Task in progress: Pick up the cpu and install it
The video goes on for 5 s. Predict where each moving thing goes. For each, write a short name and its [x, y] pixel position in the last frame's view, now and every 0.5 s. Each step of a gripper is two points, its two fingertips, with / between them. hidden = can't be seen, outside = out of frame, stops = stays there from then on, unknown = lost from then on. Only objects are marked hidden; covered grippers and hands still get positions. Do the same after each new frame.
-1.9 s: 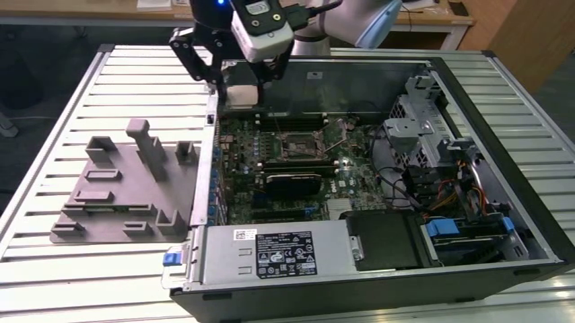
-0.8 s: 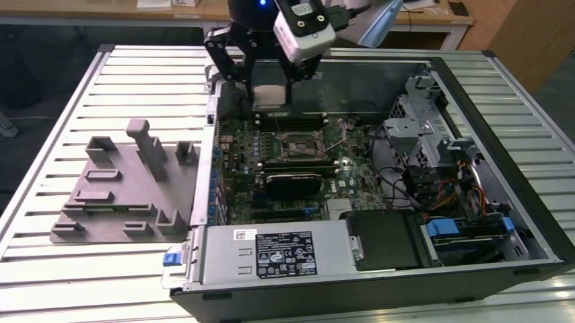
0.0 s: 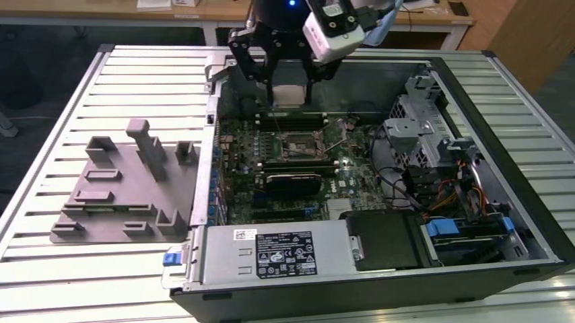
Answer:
silver square CPU: [288, 96] [294, 99] [299, 103] [305, 106] [308, 109] [307, 112] [306, 115] [305, 118] [303, 120] stops
gripper: [303, 108]/[273, 108] [315, 108]/[285, 109] [320, 112]/[290, 112] [322, 117]/[293, 117] [322, 120]/[293, 120] [321, 122]/[292, 122] [319, 125]/[291, 125] [317, 128]/[290, 127] [315, 130]/[289, 129] [313, 131]/[287, 130] [312, 133]/[286, 132]

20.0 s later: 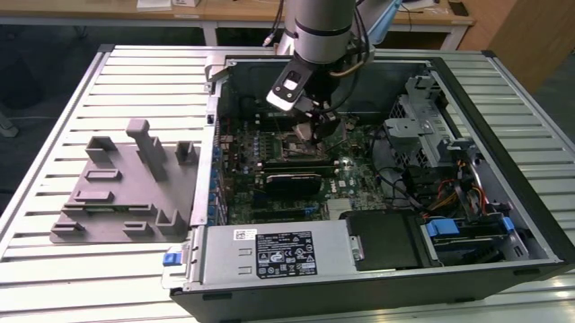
gripper: [314, 147]/[304, 130] [313, 147]/[305, 130] [312, 147]/[306, 130] [312, 148]/[307, 130] [311, 148]/[308, 131] [310, 148]/[309, 131] [310, 149]/[309, 131] [309, 150]/[309, 133] [308, 153]/[306, 136] stops

